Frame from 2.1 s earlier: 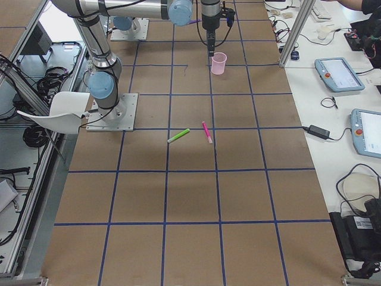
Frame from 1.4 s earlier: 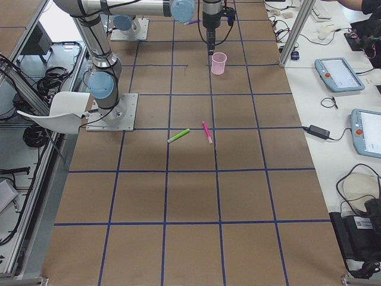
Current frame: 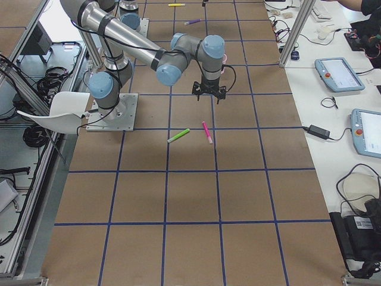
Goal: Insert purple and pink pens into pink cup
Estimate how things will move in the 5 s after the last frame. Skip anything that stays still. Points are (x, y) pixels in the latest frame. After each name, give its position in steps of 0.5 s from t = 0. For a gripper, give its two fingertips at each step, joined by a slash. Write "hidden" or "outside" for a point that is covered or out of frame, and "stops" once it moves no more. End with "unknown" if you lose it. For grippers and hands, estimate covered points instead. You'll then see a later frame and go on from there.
pink pen: (207, 132) (207, 132) (207, 132) (208, 130) (213, 121) (218, 111) (221, 104) hidden hidden hidden hidden
purple pen: (192, 22) (192, 22) (192, 22) (192, 22) (192, 22) (192, 22) (192, 22) (192, 22) (192, 21) (195, 17) (199, 12)
right gripper: (198, 100)/(218, 104) (196, 116)/(214, 114) (196, 122)/(212, 119) (199, 124)/(213, 121) (205, 113)/(216, 111) (211, 103)/(218, 101) (217, 89)/(221, 89) (216, 63)/(220, 63) (216, 37)/(220, 38) (218, 40)/(222, 41) (220, 44)/(224, 45)
left gripper: (204, 7)/(205, 2) (204, 13)/(202, 7) (203, 17)/(200, 10) (201, 20)/(198, 13) (200, 21)/(198, 15) (199, 21)/(198, 17) (198, 22)/(198, 19) (199, 22)/(198, 19) (199, 21)/(198, 19) (203, 17)/(202, 14) (206, 12)/(205, 10)

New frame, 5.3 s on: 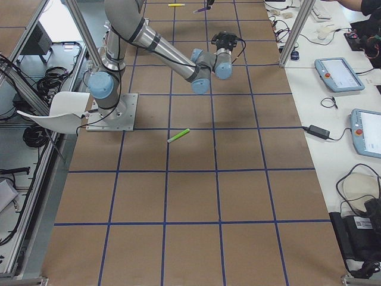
purple pen: (201, 10) hidden hidden hidden hidden (227, 39) (226, 41) (224, 45) (222, 49) (221, 56) (220, 63)
right gripper: (221, 46)/(226, 46) (221, 46)/(229, 50) (221, 46)/(232, 54) (220, 46)/(235, 57) (214, 36)/(222, 47) (211, 35)/(212, 45) (212, 34)/(212, 44) (214, 34)/(214, 44) stops
left gripper: (208, 10)/(207, 7) outside outside outside outside (232, 35)/(230, 32) (230, 38)/(228, 35) (228, 42)/(226, 39) (226, 46)/(224, 43) (227, 38)/(224, 34) (229, 30)/(225, 26)

